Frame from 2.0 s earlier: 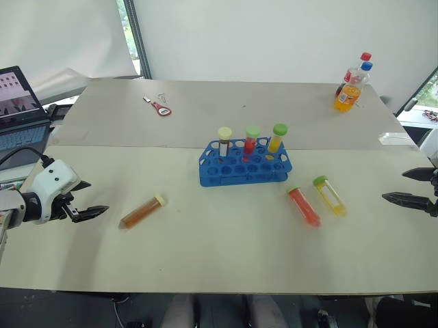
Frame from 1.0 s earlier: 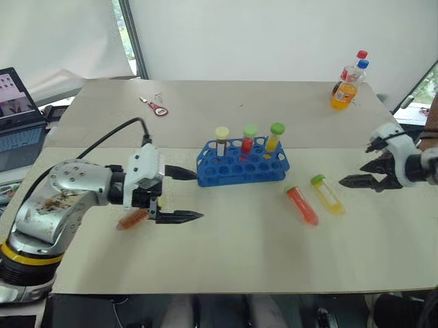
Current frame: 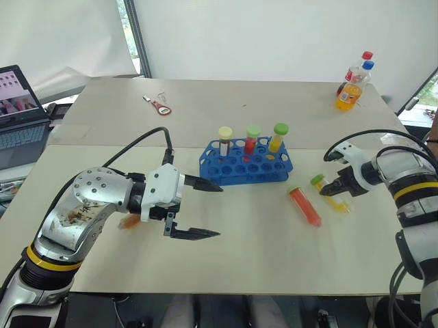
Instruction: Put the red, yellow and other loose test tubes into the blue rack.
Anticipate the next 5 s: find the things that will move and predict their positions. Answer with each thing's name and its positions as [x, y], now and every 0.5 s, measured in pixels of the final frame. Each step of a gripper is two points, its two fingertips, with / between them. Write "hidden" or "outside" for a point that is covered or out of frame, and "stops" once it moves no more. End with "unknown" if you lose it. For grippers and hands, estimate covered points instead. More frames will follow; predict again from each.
yellow test tube with green cap: [331, 194] [310, 173] [284, 150] [276, 146] [277, 146] [278, 151] [279, 157] [284, 159] [286, 159] [287, 159] hidden
red test tube with green cap: [305, 206] [304, 206] [303, 206] [303, 206] [299, 204] [298, 204] [298, 204] [302, 206] [293, 195] [264, 139] [250, 144]
left gripper: [220, 234]/[224, 191] [216, 220]/[215, 179] [213, 202]/[206, 163] [214, 196]/[205, 159] [220, 192]/[209, 158] [217, 201]/[209, 165] [209, 217]/[206, 178] [208, 234]/[212, 195] [208, 233]/[209, 194] [199, 215]/[192, 178] [203, 210]/[195, 174]
right gripper: [319, 193]/[329, 185] [300, 171]/[311, 164] [276, 146]/[289, 141] [268, 143]/[282, 138] [270, 141]/[284, 141] [281, 159]/[298, 153] [298, 187]/[320, 172] [286, 205]/[304, 194] [281, 193]/[294, 185] [253, 133]/[271, 128] [242, 141]/[257, 137]

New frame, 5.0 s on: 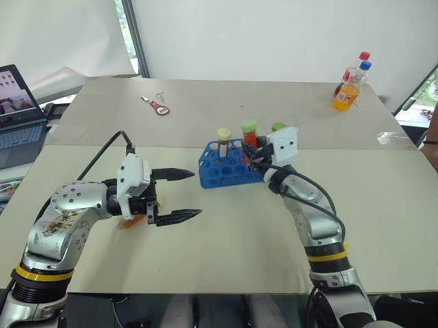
yellow test tube with green cap: hidden [281, 157] [279, 157] [279, 157] [276, 157] [284, 159] [287, 160] [287, 159] stops
red test tube with green cap: [250, 144] [248, 146] [248, 147] [249, 162] [248, 161] [255, 162] [257, 162] [258, 162] [263, 162] stops
brown test tube with cream cap: [141, 212] [138, 214] [138, 214] [138, 214] [136, 215] [142, 211] [144, 209] [152, 198] [200, 151] [237, 144] [237, 149]
left gripper: [203, 210]/[195, 174] [204, 208]/[196, 172] [210, 205]/[199, 170] [209, 187]/[192, 159] [179, 200]/[164, 172] [157, 211]/[143, 187] [151, 215]/[140, 196] [161, 202]/[154, 190] [208, 154]/[201, 143] [246, 144]/[237, 136] [247, 149]/[235, 141]
right gripper: [242, 141]/[257, 137] [240, 143]/[256, 139] [240, 143]/[257, 140] [235, 158]/[260, 156] [243, 200]/[264, 178] [233, 215]/[243, 185] [230, 223]/[235, 190] [235, 218]/[243, 185] [259, 204]/[275, 175] [270, 208]/[292, 181] [272, 202]/[297, 179]

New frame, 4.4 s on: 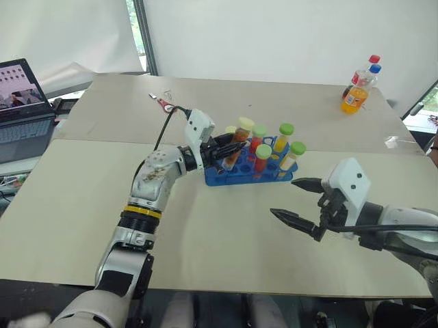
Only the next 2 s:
brown test tube with cream cap: [237, 143] [237, 148] [237, 152] [234, 161] [232, 162]
left gripper: [246, 143]/[237, 135] [247, 148]/[235, 140] [247, 154]/[234, 145] [240, 167]/[223, 151] [196, 186]/[184, 162]
right gripper: [270, 209]/[291, 182] [271, 204]/[296, 179] [273, 198]/[300, 177] [282, 193]/[310, 172] [316, 189]/[338, 164]

